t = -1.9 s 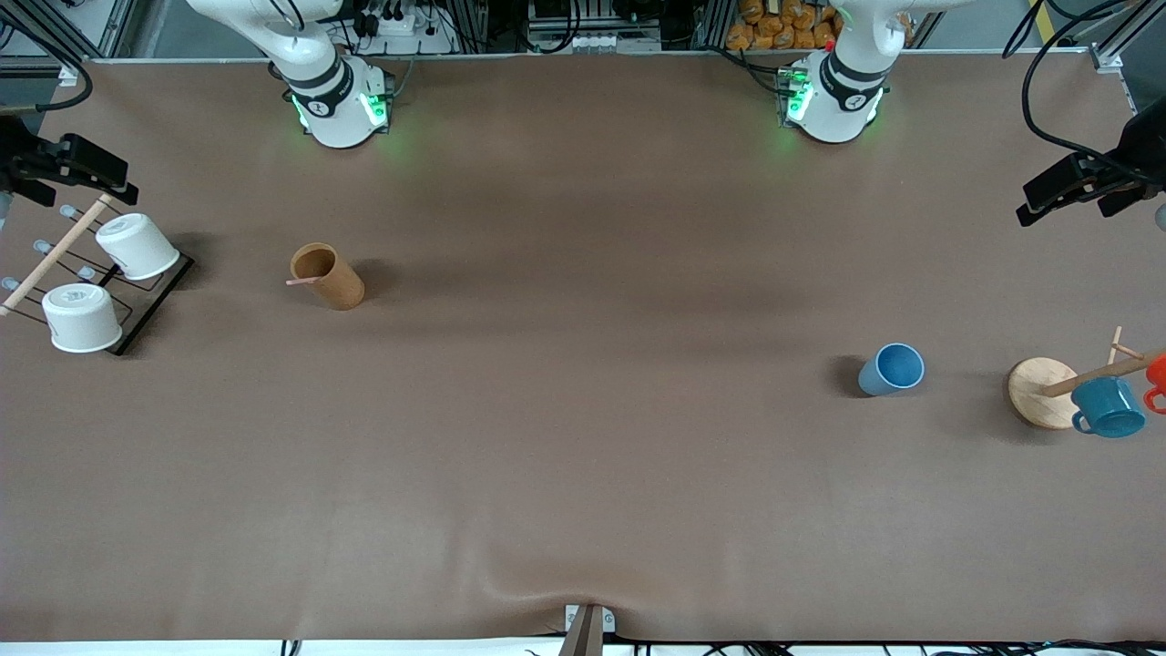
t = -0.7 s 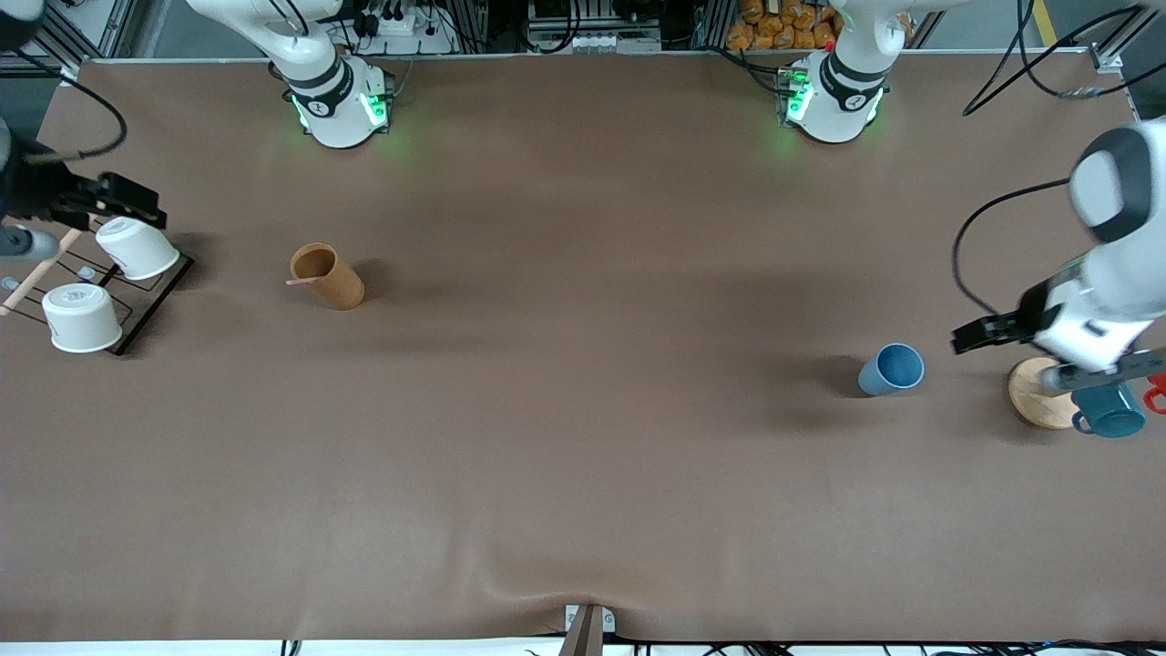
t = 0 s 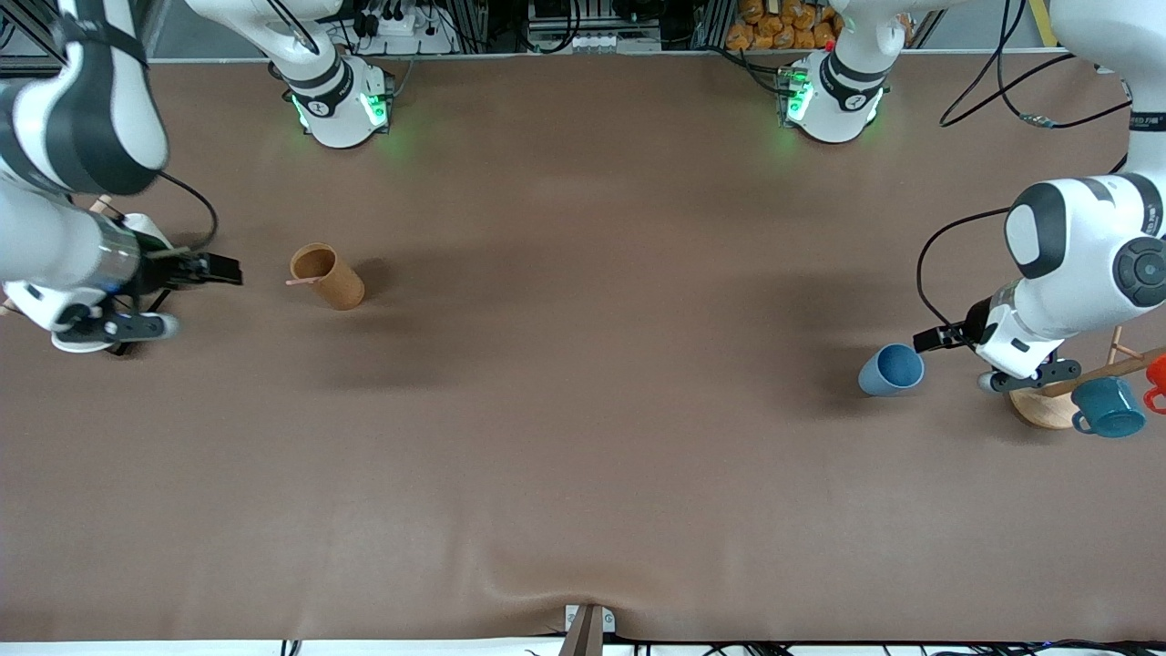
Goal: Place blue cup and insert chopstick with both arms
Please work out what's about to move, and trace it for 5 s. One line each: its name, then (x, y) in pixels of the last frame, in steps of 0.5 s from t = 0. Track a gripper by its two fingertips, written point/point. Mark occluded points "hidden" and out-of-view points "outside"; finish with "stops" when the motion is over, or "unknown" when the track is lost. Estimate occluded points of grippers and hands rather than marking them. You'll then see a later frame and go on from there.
blue cup: (891, 370) (891, 370) (891, 370) (876, 374) (765, 345) hidden hidden hidden (572, 288) stops
pink chopstick: (315, 281) (315, 281) (315, 281) (315, 281) (315, 281) (310, 275) (302, 265) (295, 255) (324, 257) (412, 270) (523, 275)
robot's left gripper: (919, 348)/(969, 338) (909, 366)/(950, 358) (909, 367)/(927, 363) (908, 372)/(910, 372) (792, 346)/(795, 346) (654, 291)/(657, 291) (594, 268)/(596, 268) (579, 284)/(593, 279) (632, 307)/(683, 280) (830, 306)/(891, 273) (952, 285)/(1027, 265)
robot's right gripper: (175, 281)/(236, 277) (232, 297)/(287, 295) (266, 297)/(319, 295) (274, 287)/(315, 286) (282, 285)/(309, 284) (291, 283)/(300, 283) (288, 279)/(294, 279) (259, 257)/(264, 257) (241, 249)/(248, 249) (383, 260)/(390, 258) (516, 257)/(521, 254)

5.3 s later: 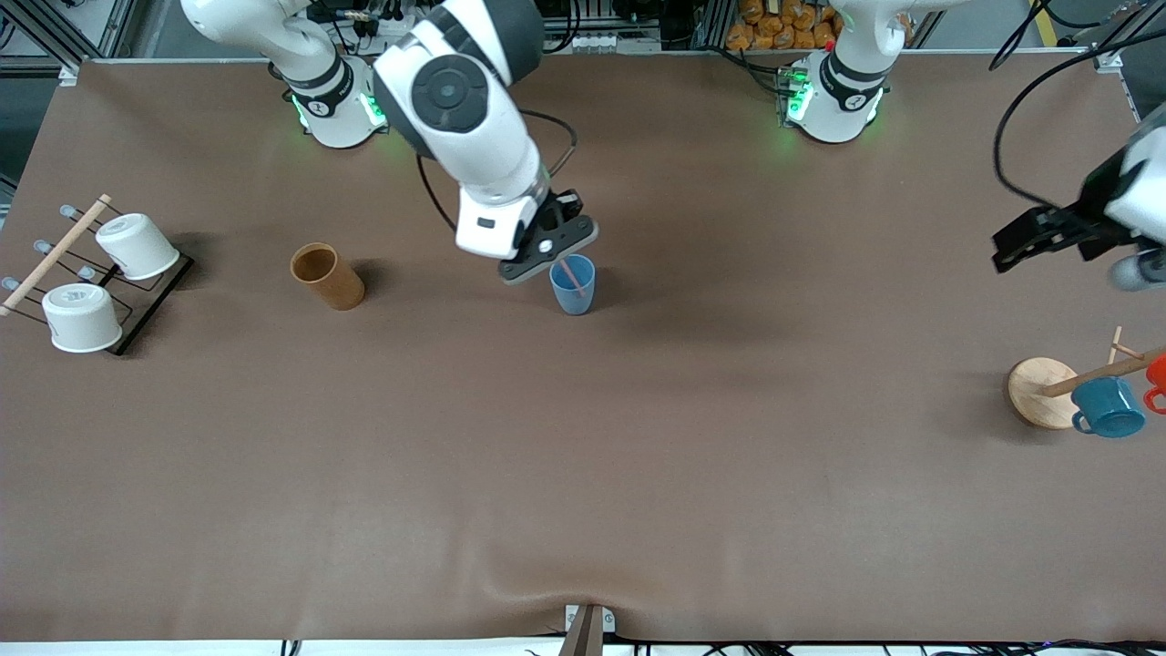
pink chopstick: (568, 270) (570, 263) (572, 256) (571, 268) (571, 276) (583, 274) (595, 267) stops
robot's left gripper: (1000, 266)/(1079, 254) (1001, 235)/(1078, 225) (1003, 236)/(1079, 225) (998, 242)/(1074, 232) stops
robot's right gripper: (549, 248)/(555, 245) (571, 228)/(576, 224) (557, 226)/(562, 223) (564, 231)/(569, 227) (560, 243)/(568, 238) (539, 254)/(581, 228) (427, 280)/(488, 258) (243, 293)/(309, 273) (82, 212)/(154, 199) (41, 190)/(116, 188) (28, 196)/(105, 200)

